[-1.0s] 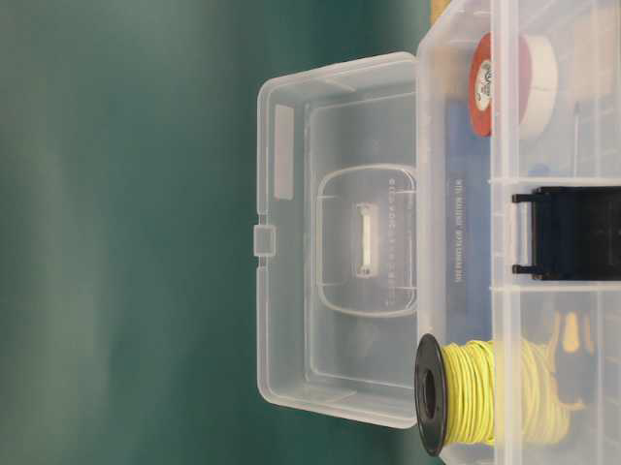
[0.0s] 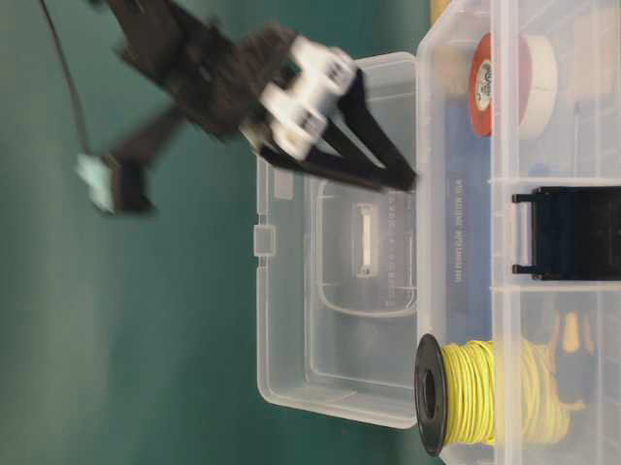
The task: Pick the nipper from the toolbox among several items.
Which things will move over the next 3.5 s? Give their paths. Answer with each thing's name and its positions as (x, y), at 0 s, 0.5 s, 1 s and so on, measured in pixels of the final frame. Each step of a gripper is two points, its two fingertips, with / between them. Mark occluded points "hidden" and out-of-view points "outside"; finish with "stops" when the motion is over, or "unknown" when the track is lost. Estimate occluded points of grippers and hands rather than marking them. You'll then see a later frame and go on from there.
blue-handled nipper: (551, 248) (551, 248) (551, 248) (407, 240) (382, 213) hidden hidden hidden
black robot gripper: (415, 180)/(404, 189) (552, 224)/(530, 230) (555, 242)/(542, 243) (402, 228)/(392, 230) (374, 195)/(361, 196) outside outside (475, 126)/(425, 158)

